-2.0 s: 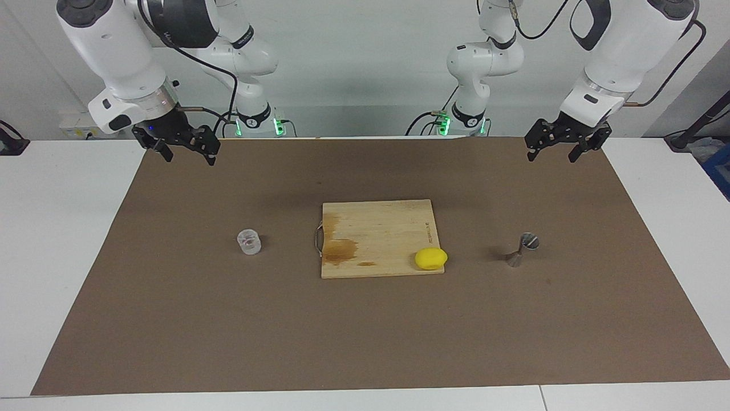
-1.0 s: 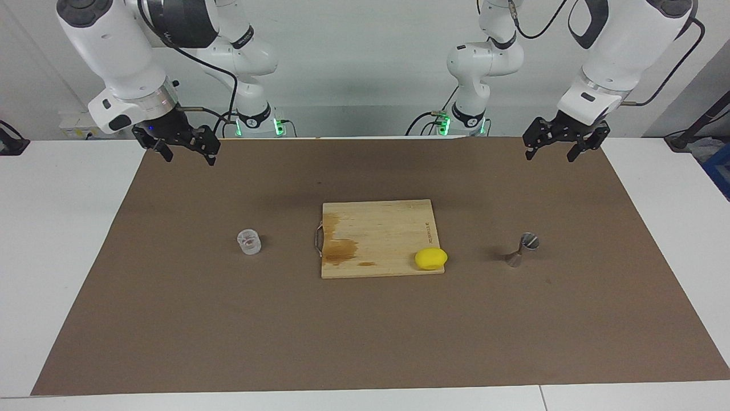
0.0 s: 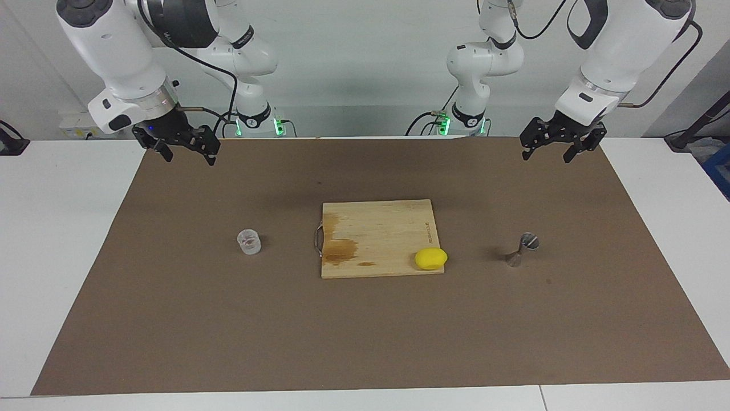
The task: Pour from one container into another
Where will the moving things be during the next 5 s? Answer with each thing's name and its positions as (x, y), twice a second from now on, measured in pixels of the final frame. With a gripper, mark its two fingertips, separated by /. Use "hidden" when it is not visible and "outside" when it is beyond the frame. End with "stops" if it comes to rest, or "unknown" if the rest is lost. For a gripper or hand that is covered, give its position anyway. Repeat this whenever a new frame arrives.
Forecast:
metal jigger: (522, 250) (522, 250) (522, 250) (522, 250) (522, 250) (522, 250) (522, 250) (522, 250) (522, 251) (507, 246) (446, 233)
robot's left gripper: (528, 159)/(565, 161) (519, 182)/(548, 180) (513, 215)/(528, 201) (527, 239)/(527, 217) (560, 253)/(540, 228) (550, 254)/(526, 229) (545, 256)/(521, 229) (543, 256)/(521, 231) (536, 253)/(523, 238) (527, 251)/(514, 236) (455, 236)/(445, 219)

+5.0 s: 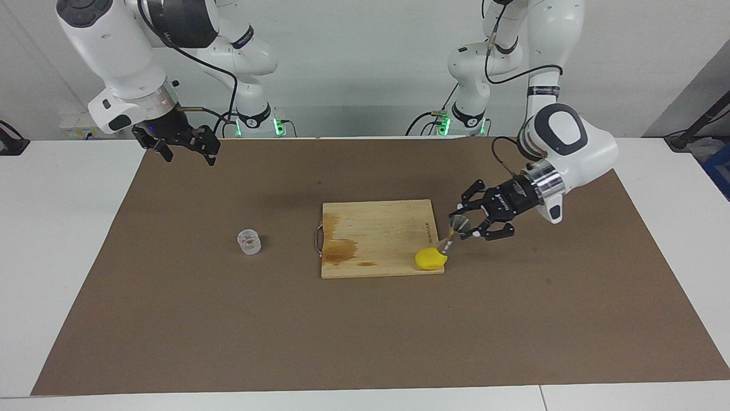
metal jigger: (453, 234) (377, 228) (350, 234) stops
robot's left gripper: (465, 237)/(454, 220) (381, 230)/(371, 214) (350, 237)/(342, 222) (344, 237)/(336, 223) (344, 239)/(336, 224) (359, 247)/(343, 221) (379, 242)/(363, 215) (440, 244)/(428, 225) (483, 229)/(485, 210) (483, 200)/(509, 188) (494, 168)/(529, 165)
robot's right gripper: (172, 158)/(211, 162) (172, 158)/(211, 162) (172, 158)/(211, 162) (172, 158)/(211, 162) (172, 158)/(211, 162) (172, 158)/(211, 162) (171, 158)/(211, 162) (171, 158)/(211, 162) (174, 157)/(212, 163) (181, 168)/(212, 182) (198, 201)/(216, 222)

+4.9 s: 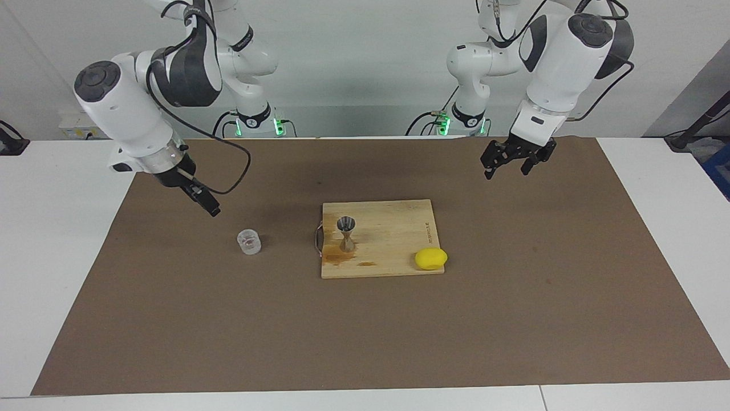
small clear glass: (249, 242) (249, 242) (249, 242) (249, 242) (249, 242) (249, 242) (249, 242) (252, 242) (268, 241) (292, 238) (311, 233)
robot's left gripper: (490, 176)/(524, 172) (512, 159)/(549, 158) (539, 146)/(577, 146) (537, 142)/(576, 143) (533, 145)/(572, 146) stops
robot's right gripper: (194, 194)/(215, 213) (211, 218)/(216, 244) (221, 227)/(220, 255) (227, 236)/(222, 265) (234, 241)/(230, 269) (243, 238)/(240, 266) (252, 234)/(251, 258) (256, 238)/(255, 253) (270, 234)/(270, 249) (301, 235)/(299, 251) (317, 230)/(316, 247)

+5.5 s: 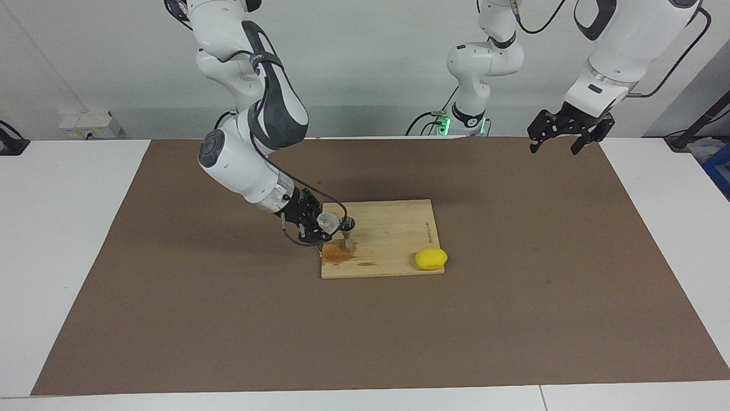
small clear glass: (327, 225) (329, 223) (326, 225) (326, 227) (326, 227) (327, 227) (328, 226) (325, 225) (317, 227) (294, 232) (264, 238)
robot's right gripper: (326, 223)/(328, 239) (327, 221)/(331, 236) (325, 222)/(332, 235) (322, 223)/(331, 235) (324, 223)/(334, 235) (323, 225)/(334, 235) (324, 224)/(335, 235) (321, 223)/(332, 234) (320, 223)/(328, 235) (291, 231)/(293, 246) (262, 236)/(262, 251)

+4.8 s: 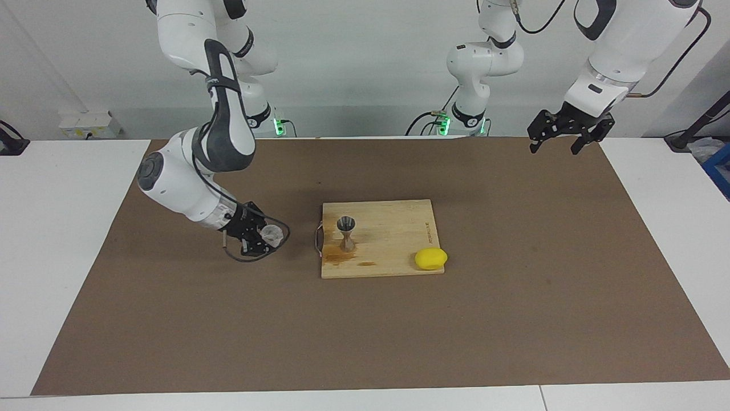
small clear glass: (271, 236) (253, 241) stops
robot's right gripper: (272, 234)/(273, 250) (257, 236)/(257, 252) (254, 238)/(254, 252) (257, 236)/(257, 250) (254, 231)/(254, 254) (242, 229)/(242, 254) (230, 215)/(243, 236) (224, 213)/(249, 225) (191, 189)/(222, 199) (163, 157)/(198, 167) (157, 150)/(196, 157)

